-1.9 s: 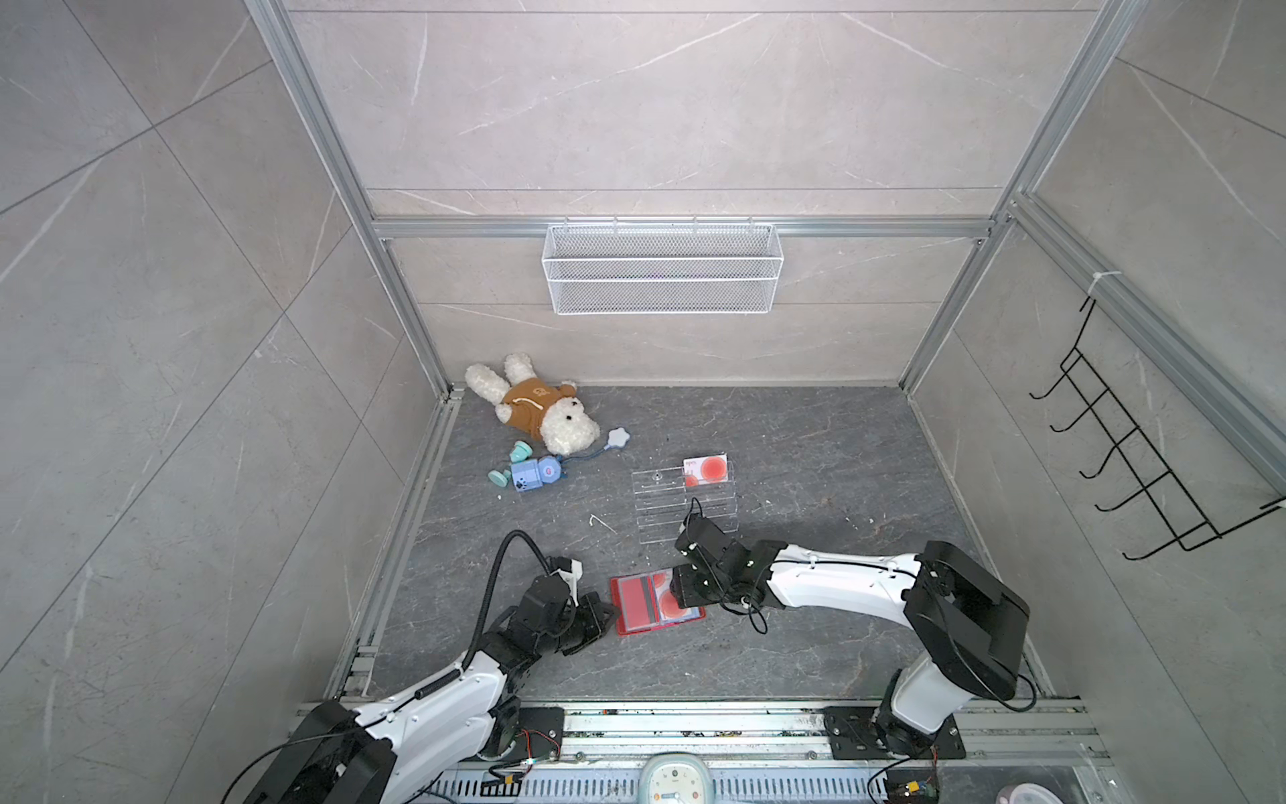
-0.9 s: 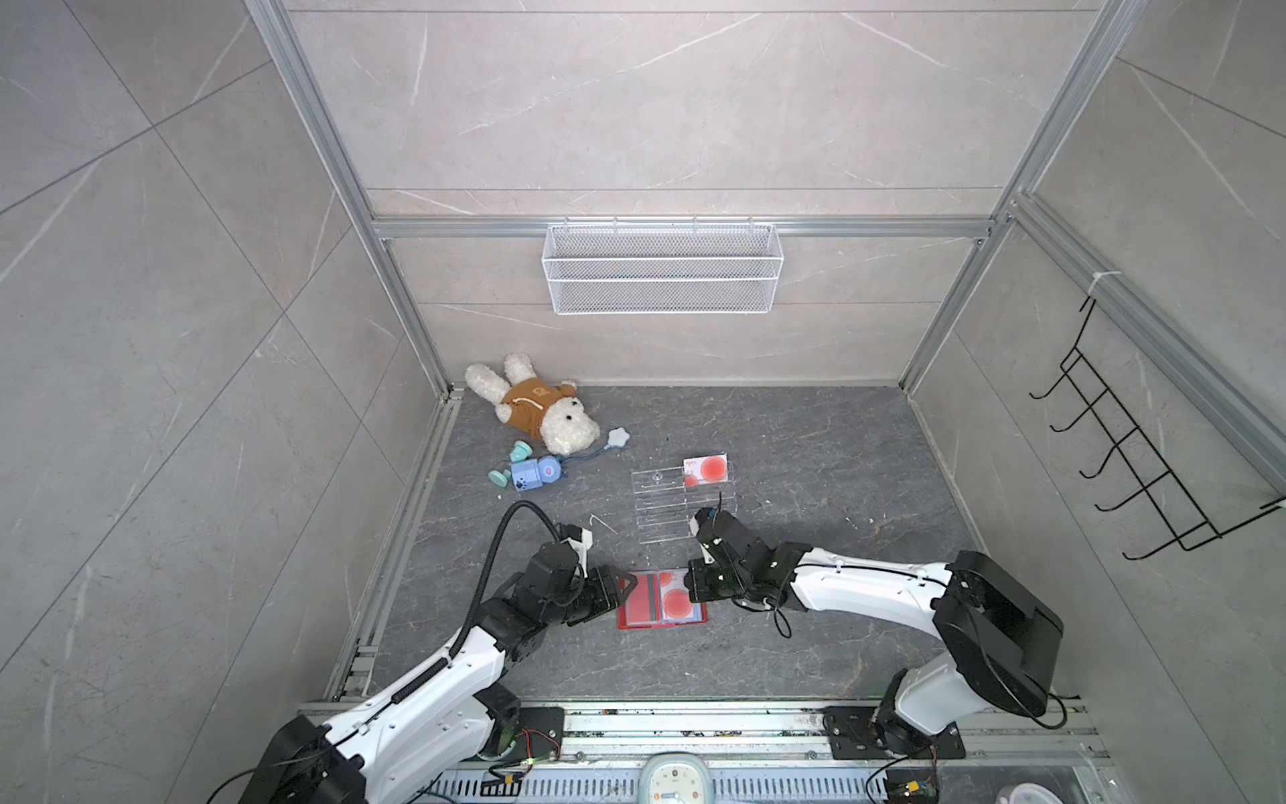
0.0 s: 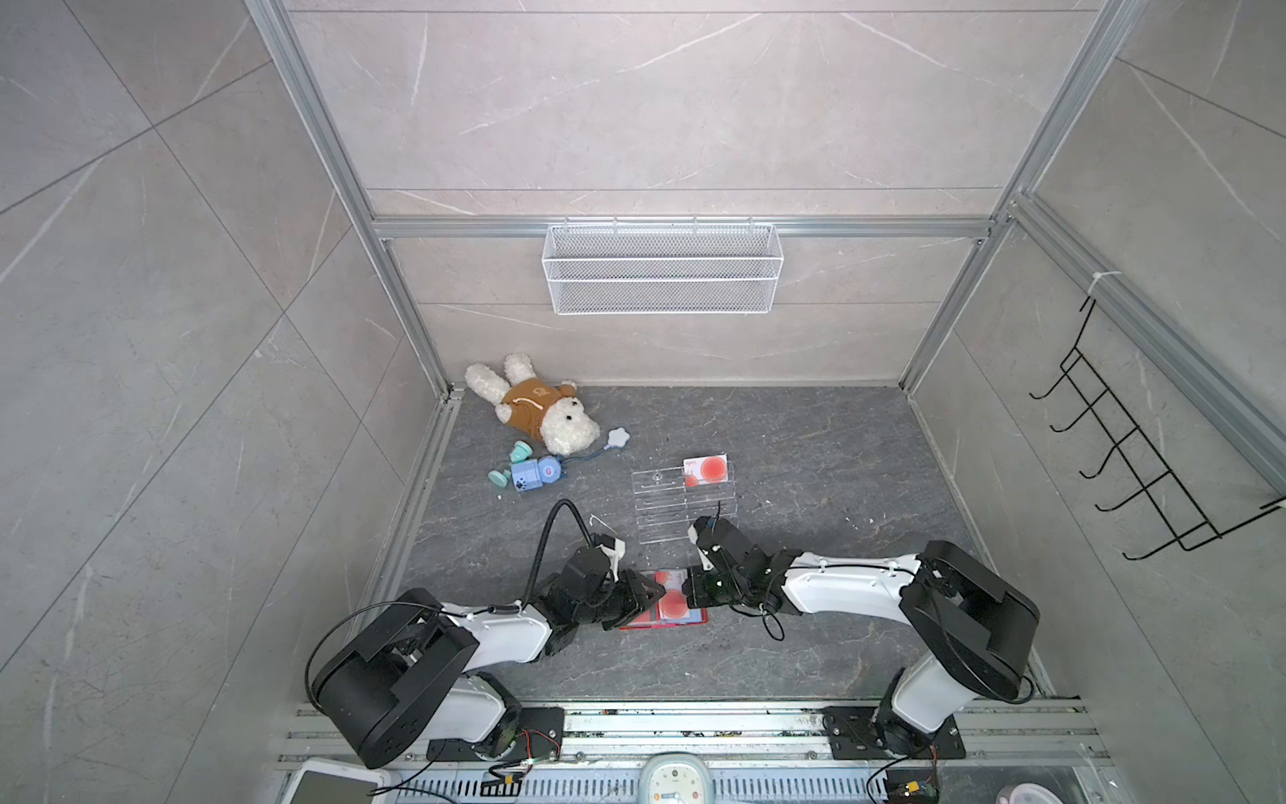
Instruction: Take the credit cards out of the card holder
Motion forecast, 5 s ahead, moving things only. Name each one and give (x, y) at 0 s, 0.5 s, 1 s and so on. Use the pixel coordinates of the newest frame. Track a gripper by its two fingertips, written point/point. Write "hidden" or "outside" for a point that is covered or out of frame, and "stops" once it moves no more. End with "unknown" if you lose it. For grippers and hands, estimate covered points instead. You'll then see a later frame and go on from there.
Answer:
red and white credit card: (675, 595) (672, 595) (669, 595) (660, 567) (652, 540) (643, 513) (673, 489) (683, 484) (690, 491) (701, 509) (708, 530)
robot's left gripper: (655, 598)/(665, 591) (659, 598)/(662, 596) (658, 594)/(659, 593) (640, 588)/(640, 587) (630, 563)/(631, 562) (637, 518)/(637, 518) (670, 496)/(670, 495) (679, 496)/(679, 495) (679, 501)/(684, 492) (649, 495)/(673, 484) (629, 488)/(675, 505)
robot's right gripper: (683, 590)/(685, 590) (682, 590)/(683, 590) (682, 590)/(684, 590) (683, 590)/(684, 590) (668, 564)/(698, 564) (692, 511)/(712, 523) (683, 496)/(689, 506) (689, 499)/(690, 502) (692, 499)/(692, 500) (705, 518)/(706, 518) (716, 538)/(717, 537)

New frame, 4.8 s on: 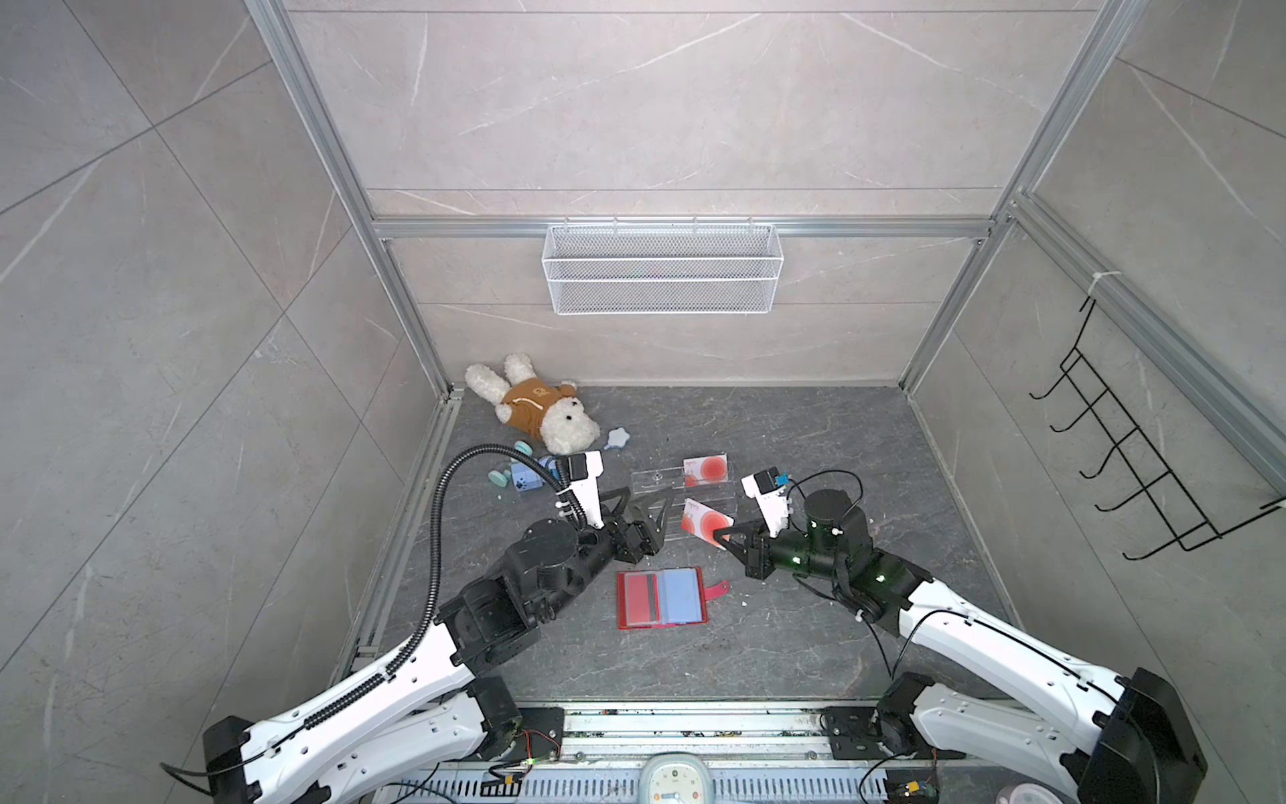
red and white credit card: (707, 523) (709, 541) (709, 560) (705, 573) (700, 579) (697, 582) (697, 571) (699, 545) (705, 516) (710, 488) (713, 464)
robot's left gripper: (630, 489)/(671, 491) (661, 499)/(694, 535) (683, 525)/(692, 562) (692, 534)/(694, 570) (701, 560)/(700, 576) (702, 576)/(702, 578) (702, 565)/(702, 566) (701, 539)/(701, 541) (701, 531)/(701, 533) (712, 480)/(713, 481) (722, 453)/(722, 454)
robot's right gripper: (714, 535)/(715, 534) (717, 551)/(718, 550) (719, 570)/(719, 567) (712, 583)/(713, 580) (711, 588)/(711, 585) (711, 591)/(711, 588) (706, 580)/(730, 533) (732, 550)/(768, 510) (742, 554)/(780, 517) (751, 552)/(792, 519) (756, 553)/(799, 523)

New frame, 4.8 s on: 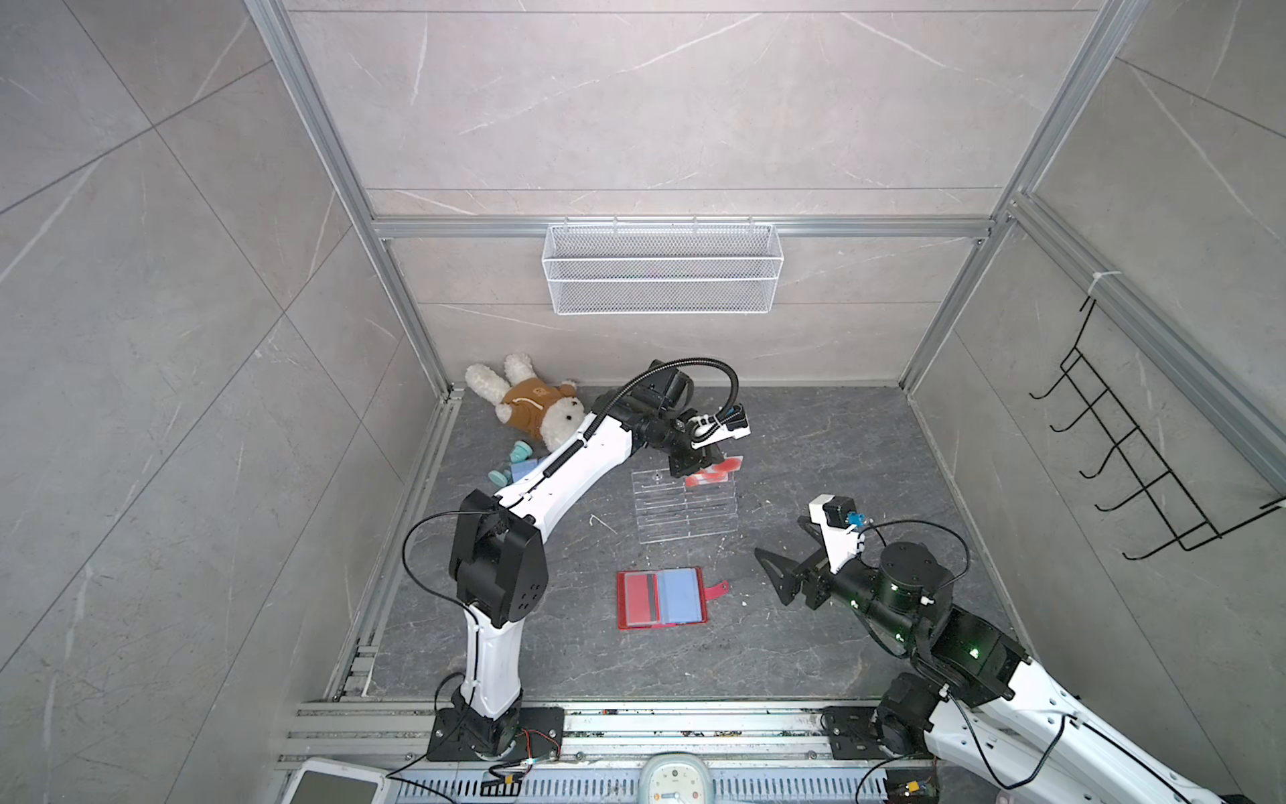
robot's left gripper: (721, 459)/(721, 460) (719, 447)/(719, 449) (713, 446)/(713, 447) (709, 449)/(709, 450) (709, 454)/(709, 455) (708, 457)/(709, 458) (709, 463)/(709, 464) (707, 455)/(711, 469) (698, 395)/(715, 439) (644, 433)/(680, 464) (592, 525)/(633, 531)
robot's right gripper: (756, 551)/(798, 520) (761, 555)/(805, 526) (762, 557)/(806, 527) (762, 557)/(805, 527) (759, 558)/(802, 529) (756, 560)/(799, 530) (756, 561)/(798, 530) (755, 562)/(796, 531) (758, 555)/(801, 529) (771, 547)/(816, 530) (782, 549)/(825, 538)

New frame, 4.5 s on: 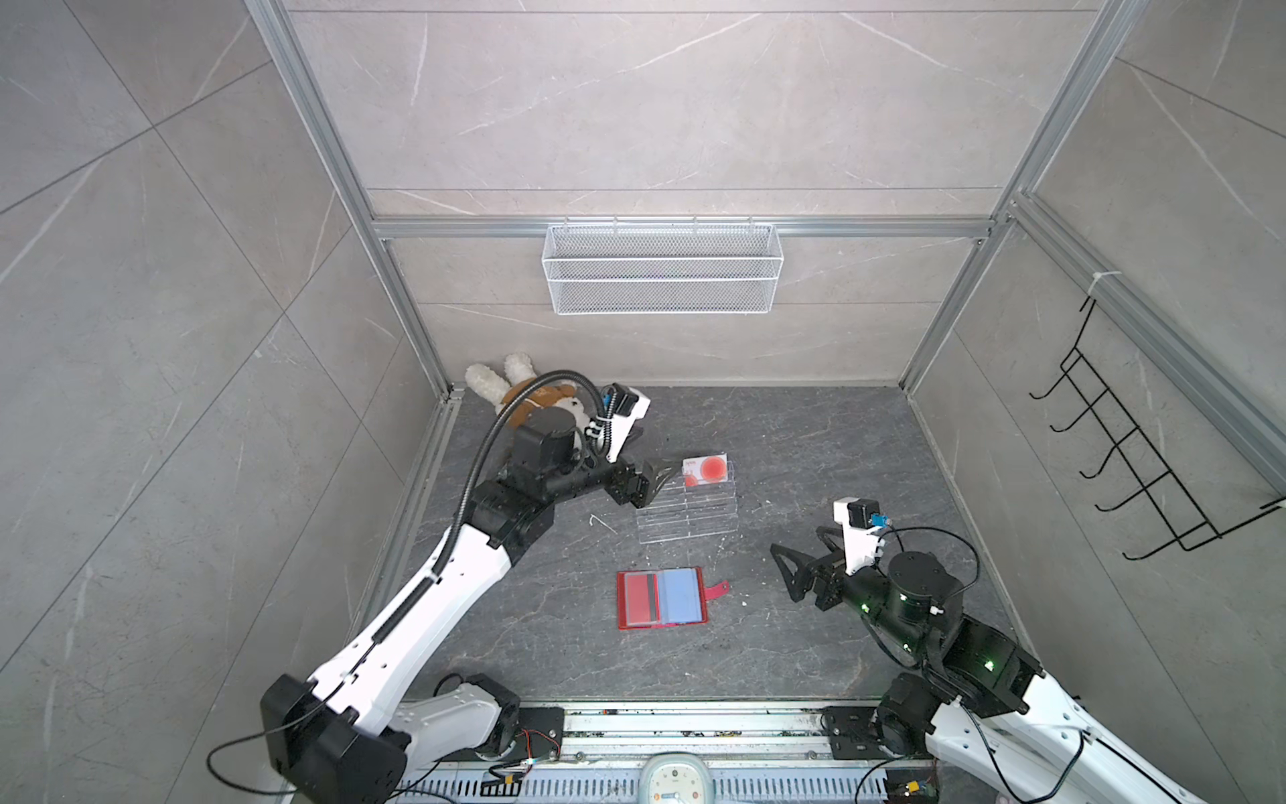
robot's left gripper: (644, 433)/(680, 464) (592, 525)/(633, 531) (584, 570)/(623, 556) (603, 598)/(628, 581) (611, 604)/(627, 591) (615, 605)/(630, 592) (621, 604)/(632, 595) (627, 599)/(631, 595) stops
robot's right gripper: (771, 547)/(816, 530) (782, 549)/(825, 538) (756, 559)/(798, 554) (695, 584)/(712, 582) (681, 584)/(689, 583) (679, 588)/(686, 588) (679, 592)/(685, 592) (678, 593)/(684, 593) (676, 592)/(682, 592) (675, 592)/(681, 591) (663, 587)/(686, 586)

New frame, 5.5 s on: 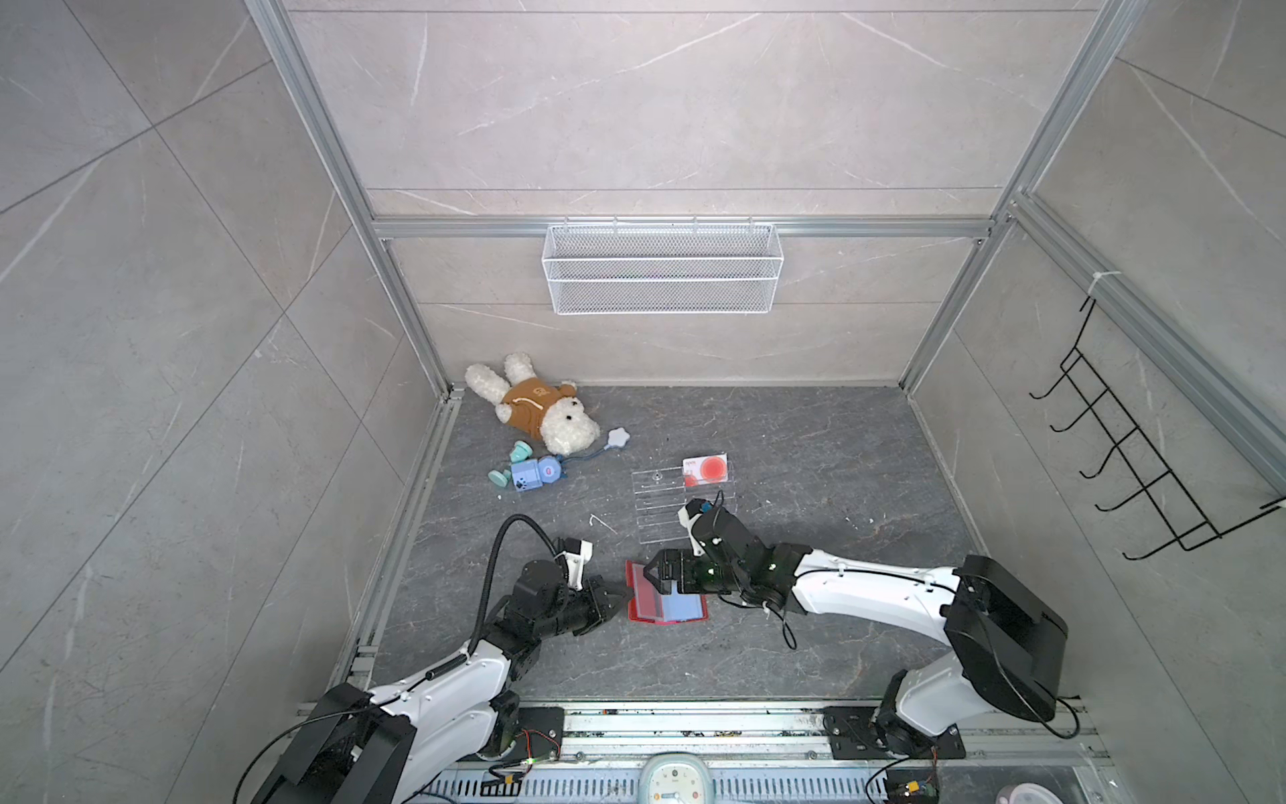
red and white credit card: (647, 593) (647, 593) (647, 593) (648, 594) (650, 595) (654, 595) (668, 596) (678, 597) stops
robot's left gripper: (631, 594)/(632, 594) (630, 597)/(630, 596) (629, 596)/(630, 596) (628, 598)/(629, 598) (628, 599)/(629, 599) (628, 600)/(628, 600) (626, 604)/(627, 603) (622, 603)/(632, 597) (604, 578)/(630, 566) (647, 598)/(664, 591) (655, 598)/(670, 589)
robot's right gripper: (645, 573)/(685, 573) (638, 579)/(679, 578) (629, 581)/(670, 579) (632, 582)/(669, 580) (637, 581)/(668, 579) (640, 579)/(667, 577) (655, 578)/(682, 576) (691, 588)/(720, 588) (703, 582)/(713, 582) (696, 587)/(698, 587) (691, 589)/(693, 590)

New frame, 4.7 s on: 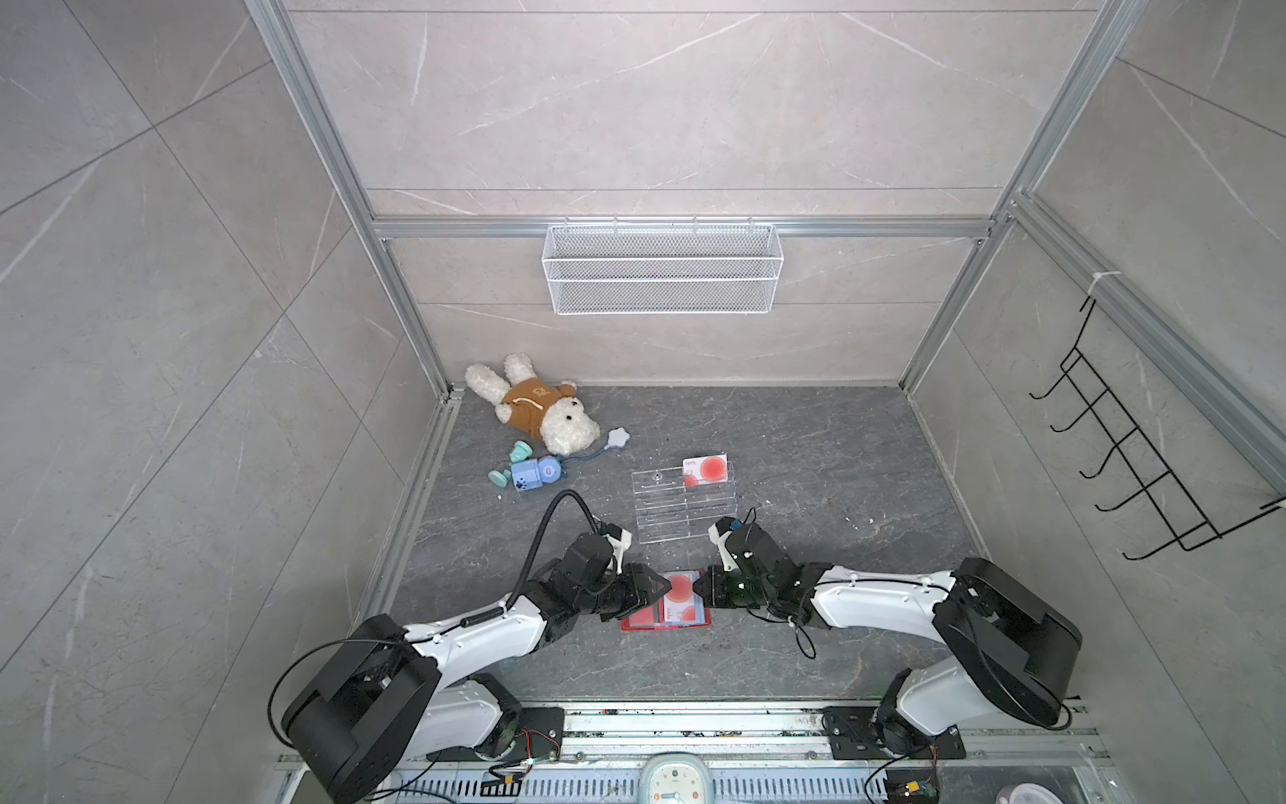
red and white credit card: (681, 597) (680, 597) (679, 597) (676, 597) (667, 596) (660, 589) (656, 573) (655, 560) (666, 541) (687, 497) (699, 472)
robot's left gripper: (653, 595)/(669, 586) (658, 598)/(672, 589) (662, 600)/(668, 596) (667, 597)/(668, 596) (663, 595)/(663, 594) (654, 589)/(655, 588) (645, 576)/(646, 576) (646, 561)/(647, 561) (658, 542)/(659, 542) (684, 492)/(685, 493) (695, 467)/(696, 469)
robot's right gripper: (693, 588)/(695, 588) (690, 590)/(692, 590) (689, 590)/(690, 590) (689, 590)/(691, 590) (687, 590)/(692, 590) (688, 590)/(694, 591) (682, 577)/(694, 578) (688, 567)/(725, 560) (696, 579)/(734, 564) (721, 578)/(761, 560) (719, 571)/(761, 552)

